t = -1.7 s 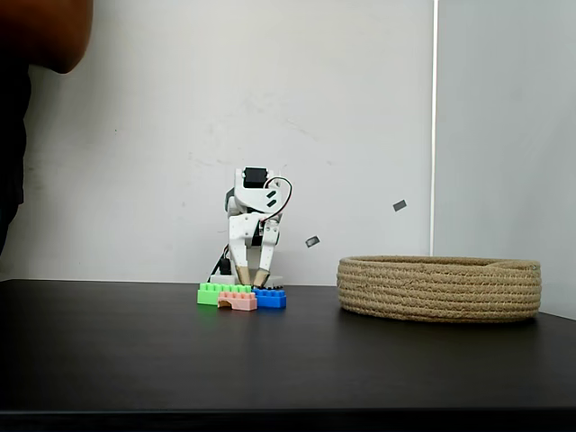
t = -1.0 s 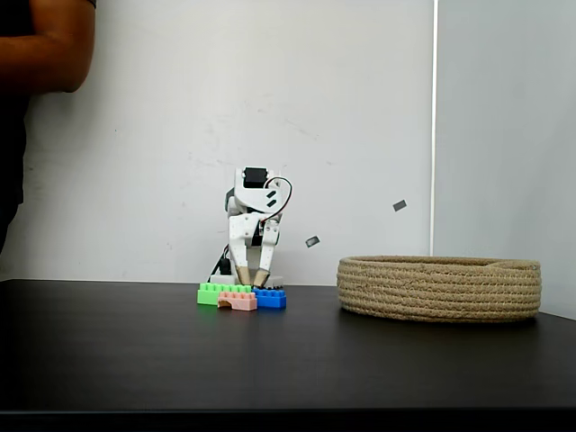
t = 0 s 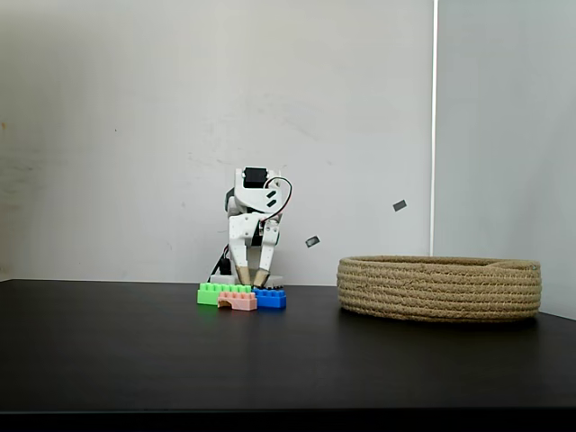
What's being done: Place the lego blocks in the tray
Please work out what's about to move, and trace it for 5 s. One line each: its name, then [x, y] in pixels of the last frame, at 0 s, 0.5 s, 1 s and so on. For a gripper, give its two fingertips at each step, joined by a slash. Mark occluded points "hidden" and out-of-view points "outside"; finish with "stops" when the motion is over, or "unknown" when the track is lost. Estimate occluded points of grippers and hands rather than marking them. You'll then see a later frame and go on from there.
gripper: [248, 294]/[250, 294] [248, 294]/[250, 294] [248, 294]/[248, 294] [248, 294]/[248, 294] [248, 294]/[248, 294] [248, 294]/[248, 294] [250, 286]/[250, 286] [256, 267]/[284, 258] [254, 273]/[284, 263] [248, 260]/[293, 256] [243, 255]/[291, 261]

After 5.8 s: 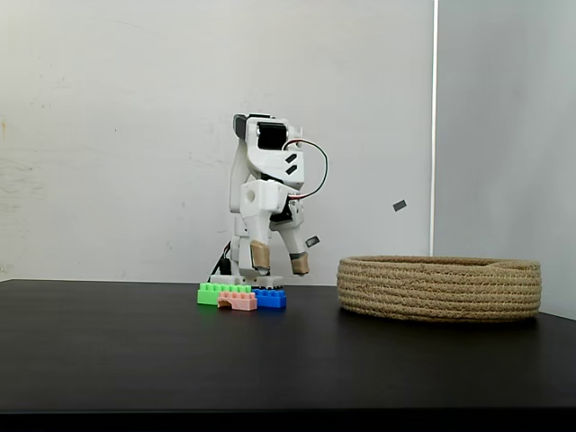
blue lego block: [268, 298] [268, 298] [268, 298] [268, 298] [268, 298] [268, 298] [268, 298] [267, 298] [264, 299] [269, 286] [279, 265]
gripper: [265, 278]/[311, 290] [256, 286]/[304, 299] [260, 296]/[308, 307] [264, 295]/[313, 306] [261, 312]/[308, 320] [261, 315]/[304, 322] [260, 318]/[296, 324] [249, 324]/[281, 330] [248, 329]/[268, 333] [248, 331]/[260, 333] [260, 303]/[273, 306]

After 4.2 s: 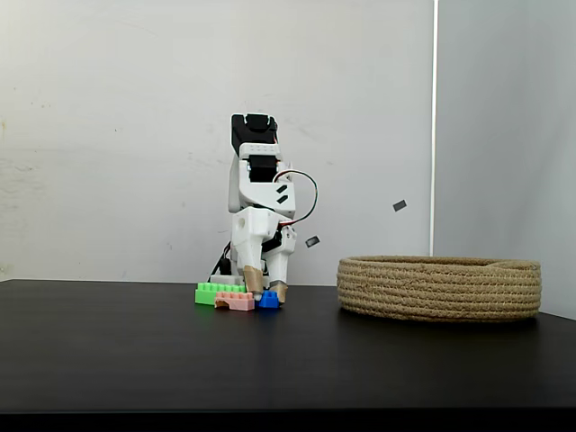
blue lego block: [263, 299] [273, 278] [283, 257] [324, 229] [385, 196] hidden hidden hidden hidden hidden hidden
gripper: [248, 331]/[263, 334] [250, 326]/[263, 329] [272, 282]/[285, 285] [321, 199]/[334, 202] [390, 184]/[400, 186] [376, 211]/[427, 217] [248, 213]/[305, 229] [193, 246]/[244, 264] [188, 273]/[235, 288] [185, 297]/[229, 309] [190, 307]/[232, 317]

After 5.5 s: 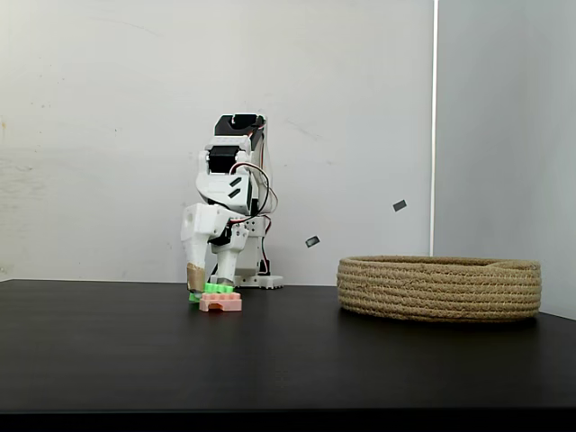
green lego block: [212, 294] [228, 277] [314, 233] [389, 200] hidden hidden hidden hidden hidden hidden hidden
pink lego block: [220, 301] [216, 302] [216, 302] [216, 302] [216, 302] [216, 302] [216, 302] [216, 302] [215, 302] [206, 302] [246, 239]
gripper: [198, 315]/[218, 319] [206, 304]/[219, 307] [303, 203]/[317, 205] [379, 210]/[429, 207] [262, 219]/[330, 200] [173, 250]/[214, 230] [184, 286]/[223, 275] [192, 306]/[229, 300] [196, 319]/[228, 316] [201, 324]/[214, 323] [211, 285]/[221, 284]

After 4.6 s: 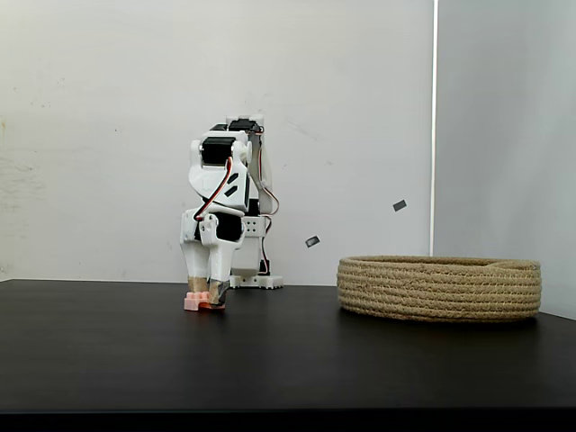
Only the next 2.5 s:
pink lego block: [204, 301] [256, 223] [366, 213] hidden hidden hidden
gripper: [201, 323]/[210, 322] [232, 249]/[243, 246] [376, 211]/[390, 206] [342, 201]/[368, 193] [251, 251]/[251, 251] [247, 287]/[247, 287]

